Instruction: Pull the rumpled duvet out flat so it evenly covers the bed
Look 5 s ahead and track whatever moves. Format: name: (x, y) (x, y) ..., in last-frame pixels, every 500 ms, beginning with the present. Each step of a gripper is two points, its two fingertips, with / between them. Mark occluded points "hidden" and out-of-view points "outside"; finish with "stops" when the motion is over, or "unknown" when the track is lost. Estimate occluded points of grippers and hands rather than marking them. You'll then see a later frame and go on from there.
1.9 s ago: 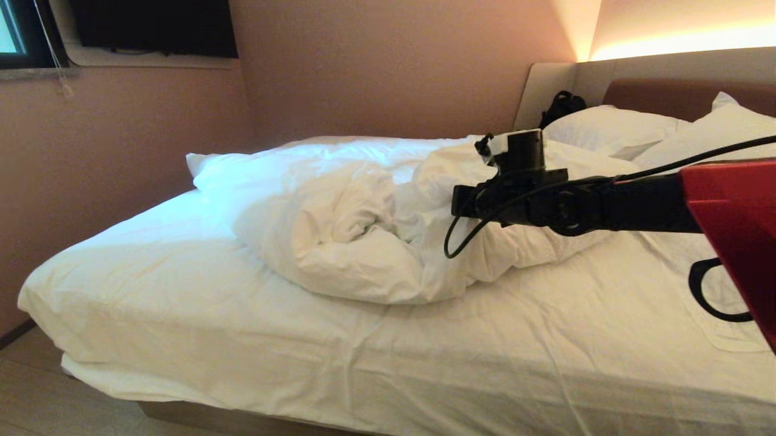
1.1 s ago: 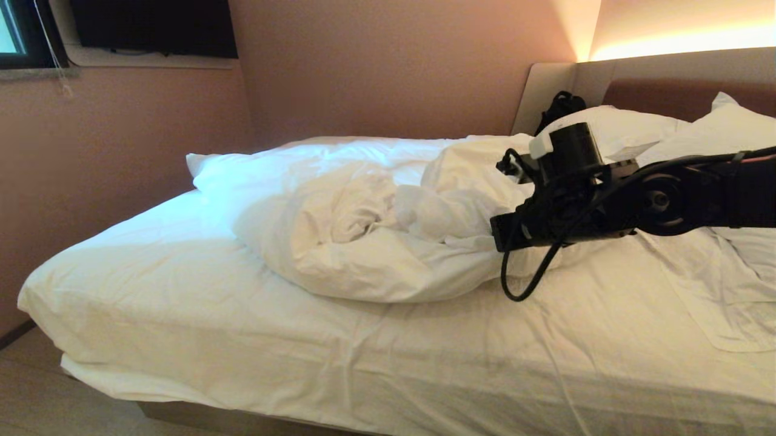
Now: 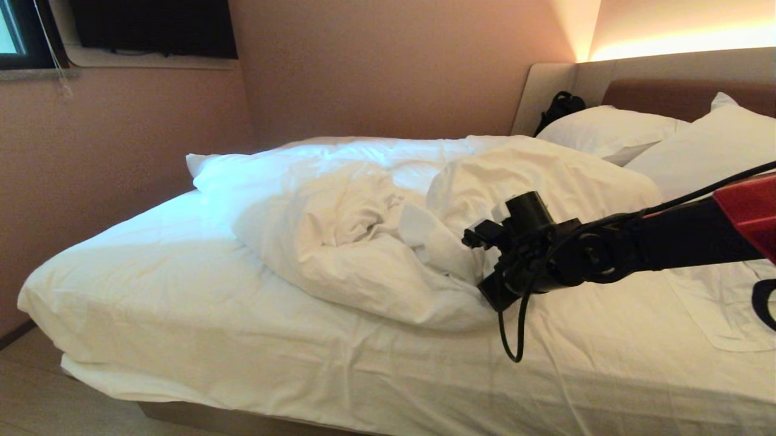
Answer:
robot's right gripper: (482, 288)/(500, 274) (484, 286)/(517, 260) (519, 257)/(549, 235) (497, 243)/(497, 243) (480, 200)/(480, 200) (478, 167)/(479, 167) (473, 177)/(473, 177) (462, 183)/(483, 182) (453, 184)/(492, 182) (444, 189)/(488, 186) (442, 204)/(485, 200)

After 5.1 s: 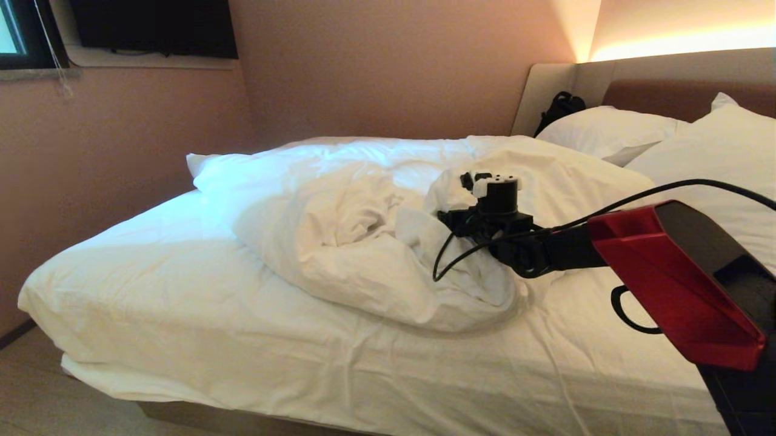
white duvet: (420, 220) (420, 220) (420, 220) (420, 220) (422, 220) (425, 220) (430, 223) (434, 226) (438, 228) stops
robot's right gripper: (441, 208)/(485, 205) (448, 214)/(476, 211) (462, 211)/(463, 211) (464, 205)/(465, 205) (485, 176)/(485, 176) (525, 155)/(526, 155) (566, 202)/(567, 201) (590, 224)/(591, 224) (599, 239)/(600, 239) (596, 245)/(601, 241) (582, 252)/(617, 221)

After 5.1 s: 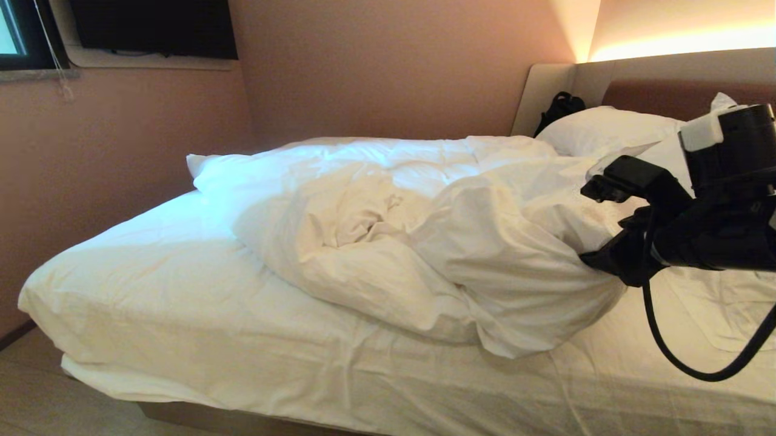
robot's right gripper: (582, 250)/(620, 217) (575, 207)/(635, 174) (579, 140)/(628, 125) (597, 111)/(597, 111) (586, 88)/(586, 88) (566, 147)/(566, 147) (571, 160)/(571, 160) (565, 157)/(584, 157) (554, 159)/(597, 160) (547, 175)/(597, 173) (539, 198)/(589, 191)

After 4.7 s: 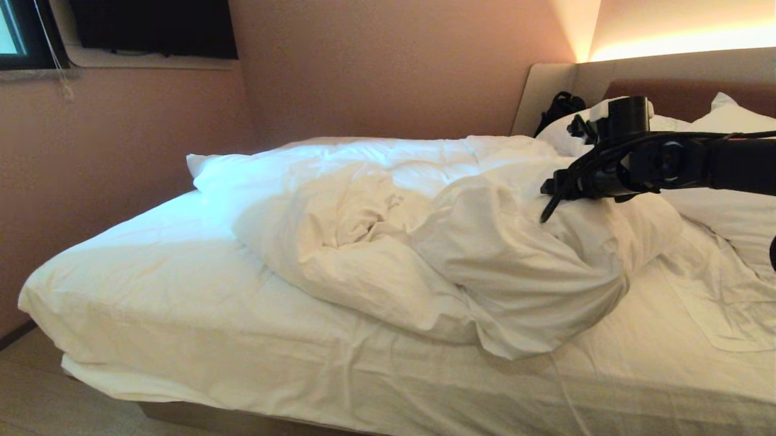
white duvet: (440, 231) (441, 234) (441, 234) (443, 234) (447, 234) (456, 237) (462, 239) stops
robot's right gripper: (544, 182)/(595, 178) (536, 205)/(586, 196) (544, 207)/(573, 202) (571, 194)/(572, 194) (614, 185)/(614, 185) (662, 188)/(663, 188) (702, 204)/(703, 204) (680, 215)/(717, 200) (642, 191)/(704, 171) (629, 148)/(632, 148) (578, 157)/(579, 157)

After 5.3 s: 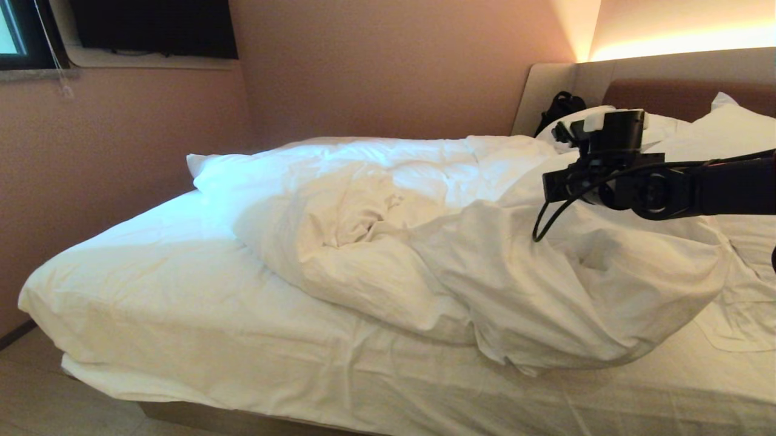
robot's right gripper: (562, 170)/(562, 170) (544, 183)/(563, 179) (509, 203)/(547, 192) (503, 208)/(547, 196) (517, 212)/(563, 200) (542, 210)/(584, 198) (565, 199)/(569, 198) (587, 174)/(587, 174) (606, 158)/(606, 158) (576, 173)/(576, 173) (547, 192)/(571, 187)

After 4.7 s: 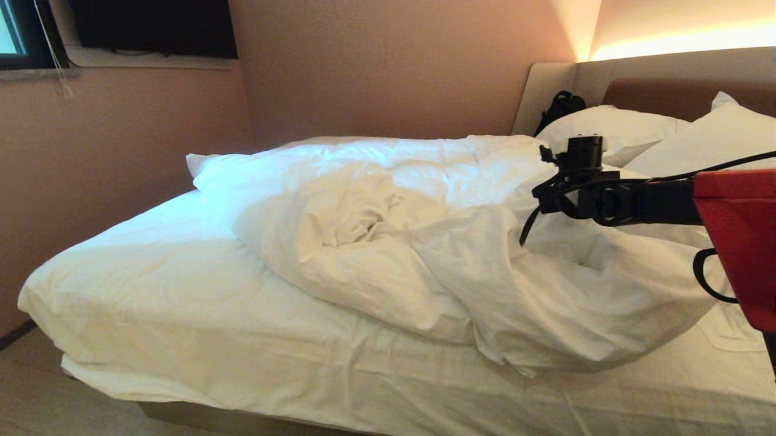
robot's right gripper: (561, 185)/(569, 184) (540, 195)/(574, 188) (525, 207)/(566, 198) (523, 221)/(565, 209) (524, 226)/(565, 214) (538, 222)/(552, 217) (545, 218)/(546, 218) (546, 217)/(547, 217) (548, 214)/(549, 214) (563, 197)/(564, 197) (595, 172)/(596, 172)

